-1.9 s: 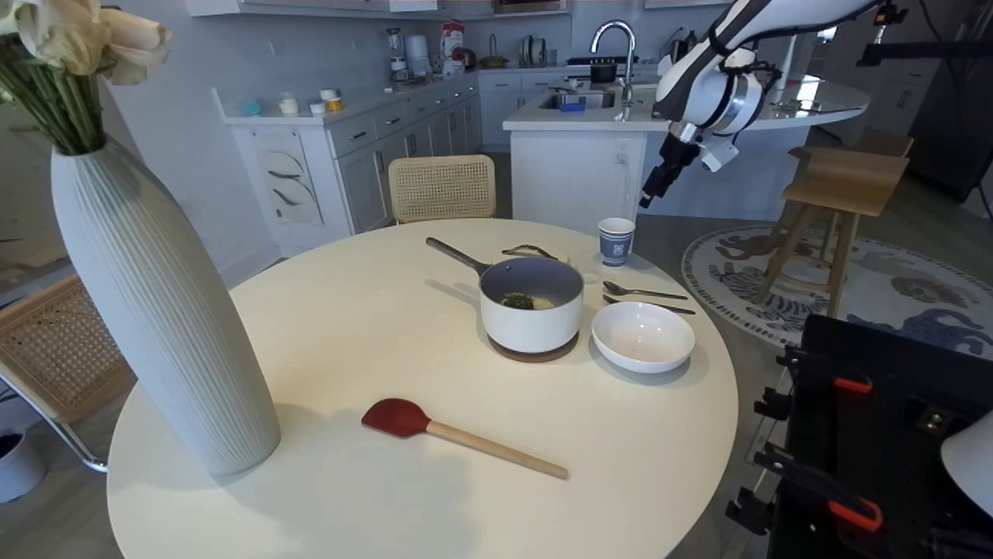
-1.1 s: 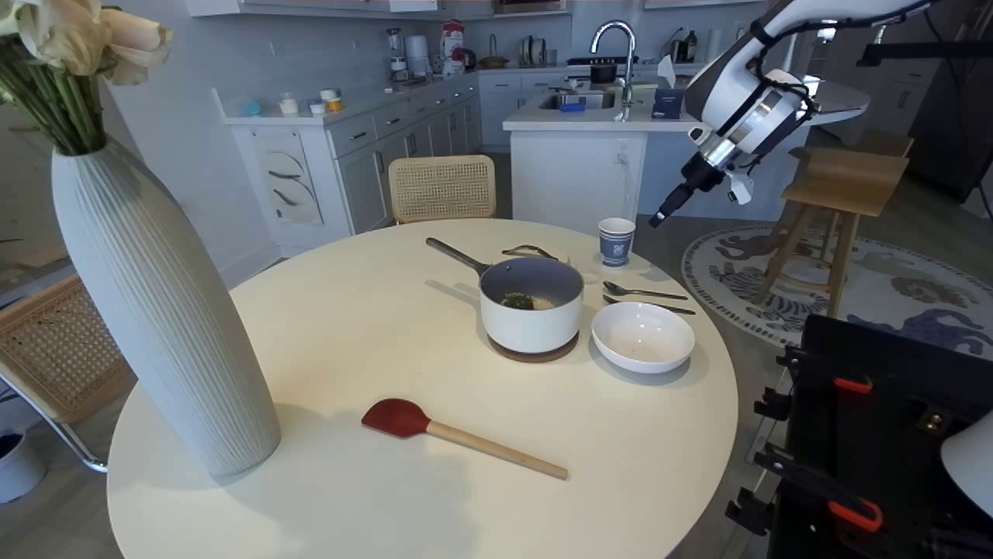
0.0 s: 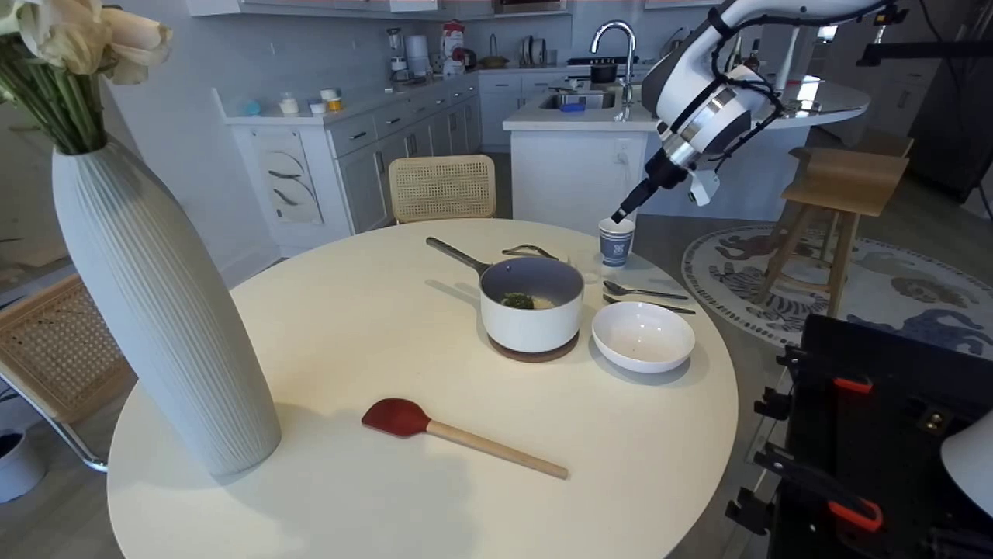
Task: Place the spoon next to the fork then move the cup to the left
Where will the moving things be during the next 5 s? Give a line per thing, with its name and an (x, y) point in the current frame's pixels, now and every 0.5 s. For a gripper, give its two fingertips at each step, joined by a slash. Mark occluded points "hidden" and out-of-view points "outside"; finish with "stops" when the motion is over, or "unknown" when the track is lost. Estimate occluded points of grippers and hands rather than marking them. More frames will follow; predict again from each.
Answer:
blue and white paper cup: (616, 242) (616, 242) (616, 242) (616, 242) (616, 242) (616, 242) (616, 242) (612, 244) (617, 240) (621, 227) (624, 223)
gripper: (631, 209)/(618, 221) (627, 215)/(615, 232) (608, 212)/(600, 228) (605, 216)/(599, 227) (608, 219)/(601, 230) (612, 223)/(605, 234) (610, 229)/(605, 236) (607, 235)/(606, 237) (614, 228)/(614, 229) (619, 213)/(618, 214) (620, 207)/(620, 208)

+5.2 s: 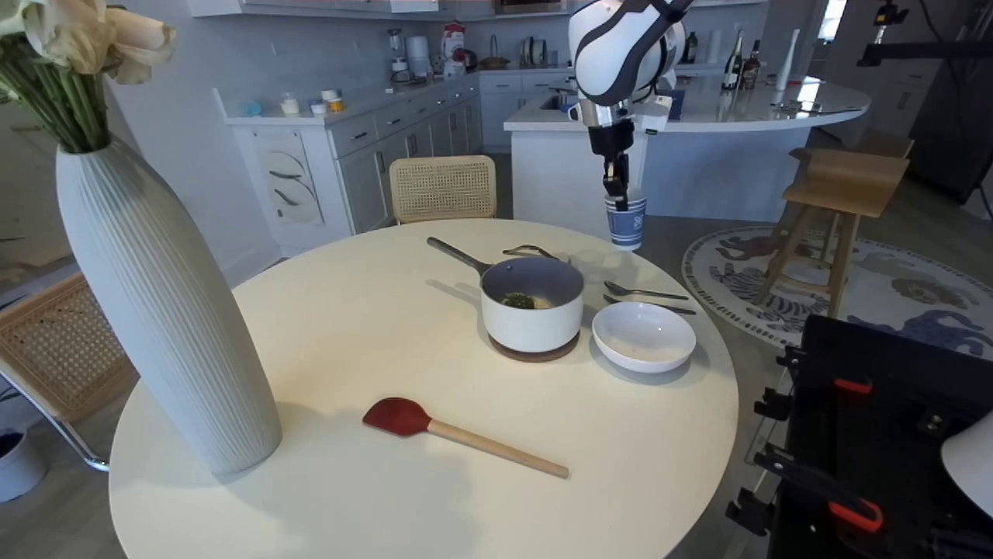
blue and white paper cup: (625, 222) (636, 230) (631, 240) (620, 244) (611, 249) (599, 257) (574, 276) (562, 305) (582, 322) (611, 320) (627, 324)
gripper: (623, 208)/(622, 209) (638, 215)/(638, 216) (641, 225)/(642, 226) (631, 228)/(632, 229) (631, 228)/(632, 228) (629, 231)/(630, 232) (591, 257)/(592, 258) (579, 286)/(581, 287) (613, 309)/(615, 309) (662, 305)/(664, 306) (655, 305)/(657, 306)

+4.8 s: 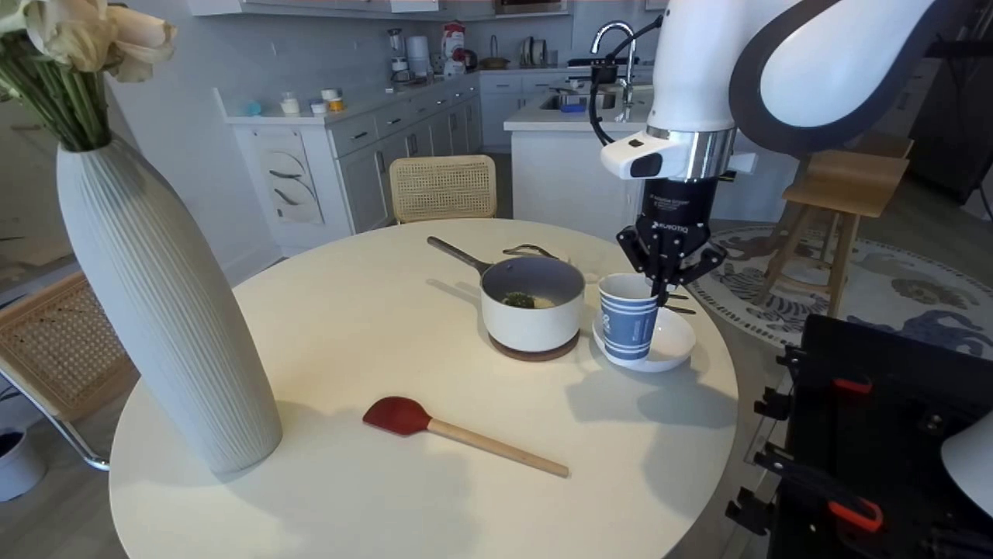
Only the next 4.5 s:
blue and white paper cup: (628, 318) (626, 333) (623, 348) (615, 361) (614, 370) (613, 376) (612, 379) (617, 387) (623, 391) (624, 391)
gripper: (656, 301)/(658, 301) (657, 317)/(660, 317) (654, 335)/(656, 336) (639, 345)/(642, 346) (639, 359)/(642, 360) (640, 367)/(642, 368) (638, 373)/(640, 374) (631, 370)/(646, 376) (616, 360)/(666, 379) (601, 357)/(664, 383)

